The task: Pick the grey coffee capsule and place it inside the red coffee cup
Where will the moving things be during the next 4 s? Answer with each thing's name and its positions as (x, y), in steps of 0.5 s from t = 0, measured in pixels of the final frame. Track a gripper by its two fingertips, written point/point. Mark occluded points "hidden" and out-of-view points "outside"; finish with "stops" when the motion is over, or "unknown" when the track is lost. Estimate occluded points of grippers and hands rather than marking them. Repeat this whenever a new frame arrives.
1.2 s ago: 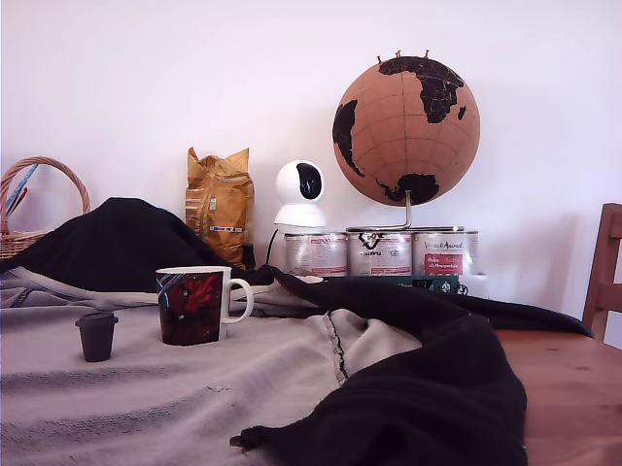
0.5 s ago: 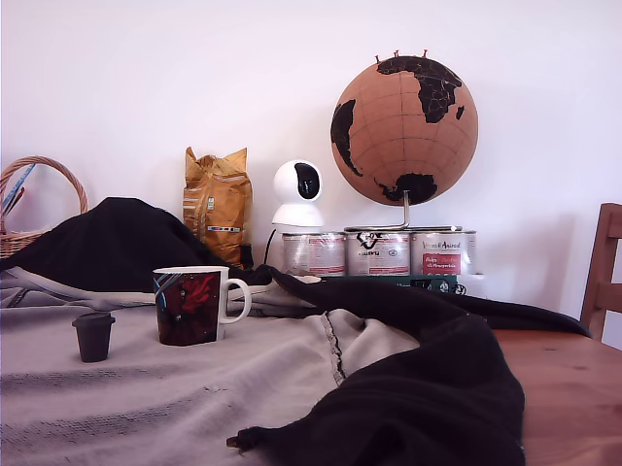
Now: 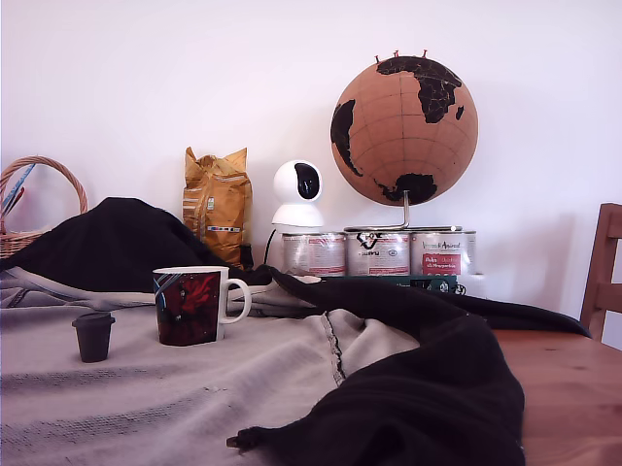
grey coffee capsule: (94, 337) (94, 337) (94, 337) (94, 337) (98, 304) (148, 262) (199, 230) hidden hidden
gripper: outside outside/(12, 257) (50, 327)/(93, 324) (87, 345)/(131, 344) (106, 337)/(127, 337) (166, 224)/(180, 219) (210, 250)/(225, 246) (195, 258)/(230, 249) (146, 159)/(163, 154)

